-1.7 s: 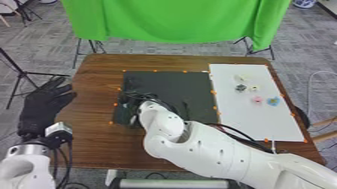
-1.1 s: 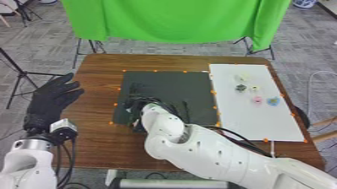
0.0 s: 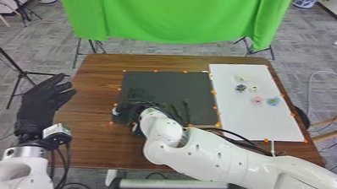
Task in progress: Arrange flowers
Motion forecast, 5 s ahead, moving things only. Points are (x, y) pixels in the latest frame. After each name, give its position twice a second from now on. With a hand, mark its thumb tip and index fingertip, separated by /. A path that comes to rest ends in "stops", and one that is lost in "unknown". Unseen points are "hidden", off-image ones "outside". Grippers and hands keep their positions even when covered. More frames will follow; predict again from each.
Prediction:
pink flower head: (257, 100) hidden hidden hidden (257, 100) hidden hidden hidden hidden (148, 88) (139, 94)
left hand: (76, 91)/(64, 75) (74, 101)/(61, 85) (72, 111)/(58, 96) (73, 112)/(60, 96) (76, 110)/(63, 94) (76, 110)/(64, 94) (76, 110)/(64, 94) (69, 111)/(56, 96) (69, 109)/(56, 93) (71, 104)/(58, 89) (78, 95)/(66, 79)
right hand: (116, 110)/(122, 103) (158, 98)/(164, 91) (199, 86)/(206, 78) (228, 90)/(234, 84) (253, 98)/(257, 94) (252, 105)/(255, 100) (254, 102)/(258, 99) (235, 85)/(239, 81) (187, 87)/(190, 82) (145, 89)/(148, 84) (137, 95)/(140, 89)

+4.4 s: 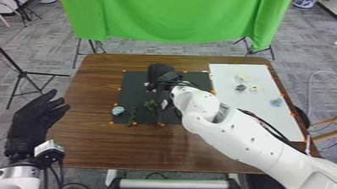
pink flower head: (150, 87) (140, 94) (138, 96) (136, 97) (135, 99) stops
left hand: (69, 107)/(56, 91) (78, 95)/(65, 79) (79, 93)/(67, 77) (81, 91)/(68, 74) (81, 90)/(68, 72) (75, 94)/(63, 77) (73, 108)/(59, 92) (76, 112)/(63, 96) (78, 113)/(65, 98) (79, 113)/(66, 98) (78, 110)/(65, 94)
right hand: (147, 88)/(150, 83) (137, 94)/(140, 89) (135, 96)/(138, 90) (133, 97)/(136, 92) (132, 98)/(136, 91) (137, 92)/(141, 84) (158, 86)/(164, 77) (207, 91)/(217, 82) (247, 102)/(254, 94) (271, 102)/(275, 97) (266, 106)/(270, 100)

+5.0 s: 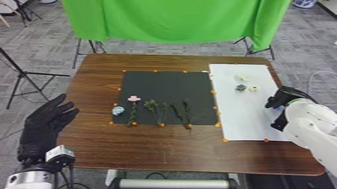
blue flower head with yellow centre: hidden (274, 108) (273, 109) (265, 109) (255, 109) (219, 93) (176, 88) (155, 93) (148, 101) (152, 100) hidden
left hand: (78, 110)/(65, 94) (78, 111)/(65, 95) (78, 111)/(65, 96) (77, 112)/(64, 97) (76, 113)/(63, 98) (74, 113)/(61, 98) (75, 111)/(62, 96) (78, 107)/(66, 91) (85, 103)/(72, 88) (86, 101)/(74, 86) (87, 102)/(75, 86)
right hand: (266, 106)/(270, 100) (265, 108)/(268, 102) (268, 110)/(268, 104) (262, 110)/(262, 104) (253, 109)/(255, 104) (217, 93)/(219, 88) (175, 88)/(178, 82) (155, 93)/(157, 87) (146, 100)/(149, 94) (150, 100)/(153, 94) (150, 102)/(153, 96)

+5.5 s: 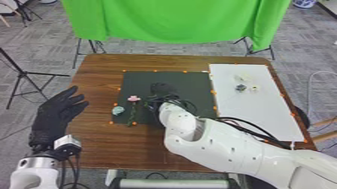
dark grey flower head: (241, 88) (241, 88) (241, 88) hidden hidden (241, 88) (239, 90) (238, 93) (229, 85) hidden hidden
left hand: (88, 103)/(76, 87) (89, 106)/(79, 90) (84, 109)/(73, 94) (85, 111)/(72, 96) (86, 110)/(75, 95) (88, 109)/(76, 94) (88, 109)/(76, 93) (88, 109)/(76, 93) (88, 109)/(76, 94) (90, 110)/(78, 94) (93, 111)/(81, 95)
right hand: (150, 104)/(153, 98) (146, 103)/(149, 94) (156, 84)/(160, 74) (209, 86)/(212, 78) (236, 90)/(241, 84) (239, 89)/(242, 84) (236, 94)/(238, 88) (236, 97)/(236, 91) (228, 88)/(227, 83) (195, 93)/(196, 87) (161, 107)/(163, 100)

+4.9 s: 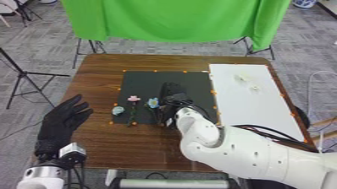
left hand: (93, 111)/(81, 95) (94, 111)/(83, 96) (95, 112)/(84, 96) (96, 113)/(84, 97) (97, 113)/(85, 97) (97, 113)/(86, 98) (96, 114)/(85, 99) (96, 115)/(85, 100) (97, 114)/(86, 99) (99, 114)/(88, 99) (100, 113)/(89, 98)
right hand: (161, 108)/(162, 101) (162, 106)/(164, 99) (160, 109)/(162, 102) (160, 110)/(162, 103) (159, 109)/(162, 101) (164, 100)/(168, 93) (178, 84)/(184, 76) (204, 75)/(211, 69) (242, 80)/(248, 75) (246, 85)/(250, 80) (249, 90)/(252, 85)

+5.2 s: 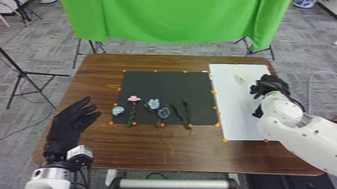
small white flower head: (255, 88) hidden hidden hidden hidden hidden hidden hidden hidden hidden (177, 103)
right hand: (251, 92)/(253, 87) (251, 90)/(252, 85) (249, 97)/(249, 90) (251, 99)/(250, 92) (248, 94)/(247, 88) (230, 88)/(229, 82) (208, 94)/(208, 88) (186, 99)/(188, 94) (173, 103)/(176, 98) stops

